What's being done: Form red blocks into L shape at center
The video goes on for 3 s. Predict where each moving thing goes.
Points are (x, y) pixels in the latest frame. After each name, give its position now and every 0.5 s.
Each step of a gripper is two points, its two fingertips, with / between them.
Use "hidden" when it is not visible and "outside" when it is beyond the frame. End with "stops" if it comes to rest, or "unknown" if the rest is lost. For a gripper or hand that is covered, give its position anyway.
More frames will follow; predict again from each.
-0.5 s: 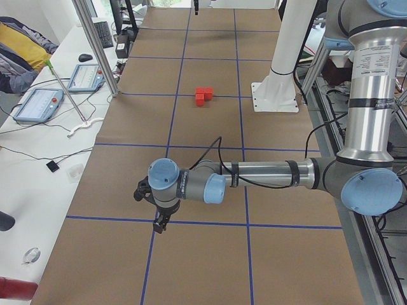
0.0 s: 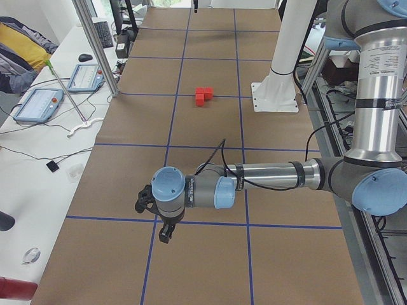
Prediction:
robot's left gripper: (169, 236)/(179, 213) (172, 231)/(181, 208) (173, 228)/(180, 205) stops
robot's right gripper: (196, 13)/(195, 7) (196, 13)/(195, 6) (196, 7)/(196, 2) (197, 4)/outside (199, 4)/outside (199, 4)/outside (201, 5)/outside

